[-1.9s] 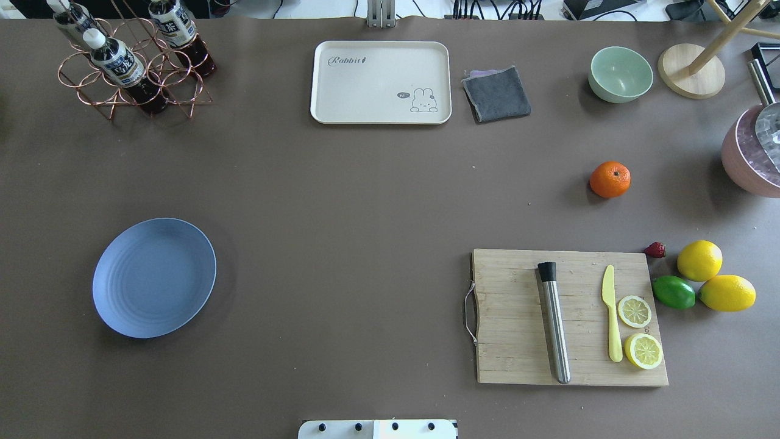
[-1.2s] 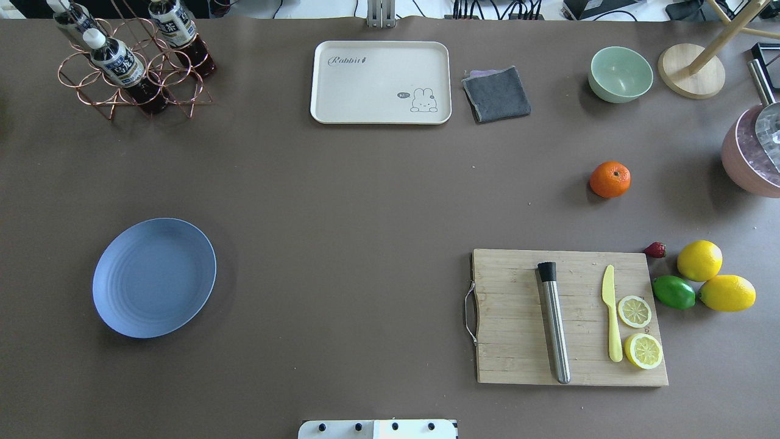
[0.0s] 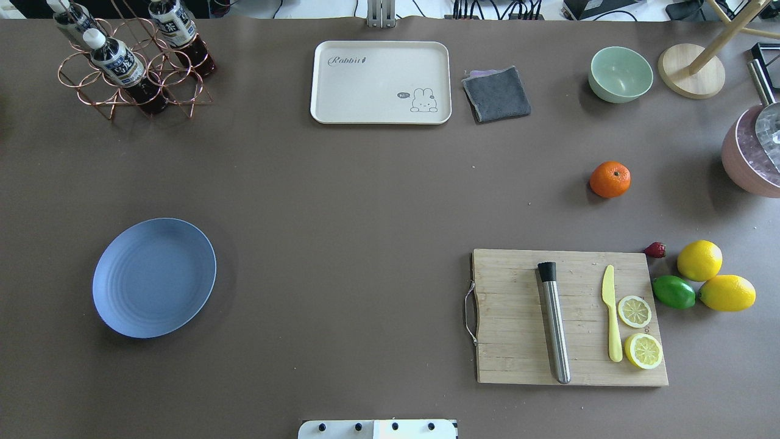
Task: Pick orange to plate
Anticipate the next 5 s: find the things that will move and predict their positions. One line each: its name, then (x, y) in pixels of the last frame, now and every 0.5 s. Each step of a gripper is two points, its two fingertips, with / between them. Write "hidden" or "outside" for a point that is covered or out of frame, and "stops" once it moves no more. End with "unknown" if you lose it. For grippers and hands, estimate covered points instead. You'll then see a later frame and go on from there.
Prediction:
blue plate: (155, 277) (155, 277) (155, 277) (155, 277) (155, 277) (155, 277) (164, 273) (201, 239) (325, 210) (380, 203) (383, 205)
robot's left gripper: outside outside (10, 204)/(45, 209) (81, 241)/(117, 243) (97, 256)/(130, 258) (107, 259)/(123, 262) (115, 260)/(116, 260) (144, 231)/(145, 231) (276, 203)/(277, 203) (324, 204)/(325, 204) (297, 198)/(323, 193)
robot's right gripper: outside outside (770, 153)/outside (743, 159)/outside (740, 160)/outside (738, 160)/outside (736, 159)/outside stops

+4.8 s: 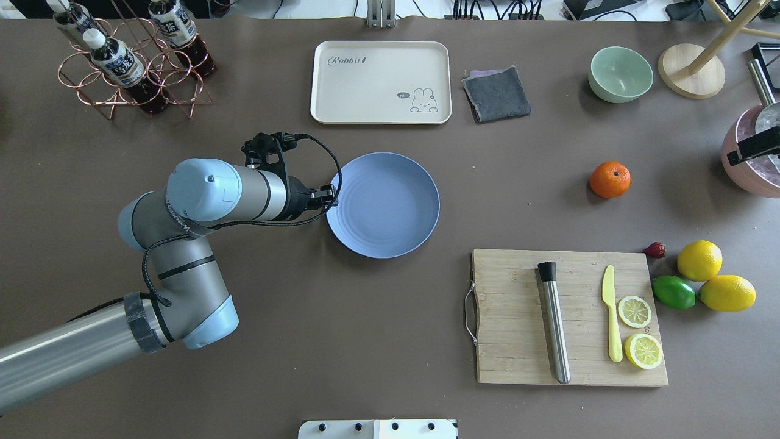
orange: (609, 179) (609, 179) (609, 179) (609, 179) (609, 179) (604, 177) (596, 172) (578, 170) (481, 182) (400, 195) (384, 210)
robot's left gripper: (317, 204)/(331, 201) (199, 174)/(237, 169) outside/(6, 146) outside outside outside outside outside outside outside outside
robot's right gripper: (732, 159)/(777, 152) (709, 153)/(755, 147) (661, 155)/(708, 150) (640, 160)/(685, 155) (602, 166)/(646, 162) (591, 177)/(632, 173) (585, 183)/(624, 179) (562, 168)/(596, 167) (459, 170)/(494, 177) (380, 191)/(413, 202) (368, 205)/(402, 215)

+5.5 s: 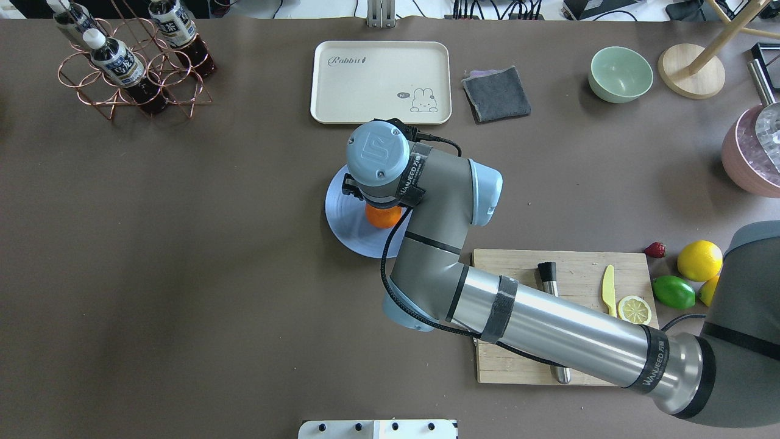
robot's right gripper: (364, 195)/(407, 204) (421, 140)/(467, 145) (551, 116)/(600, 113) (716, 129)/(766, 115) outside outside outside outside stops

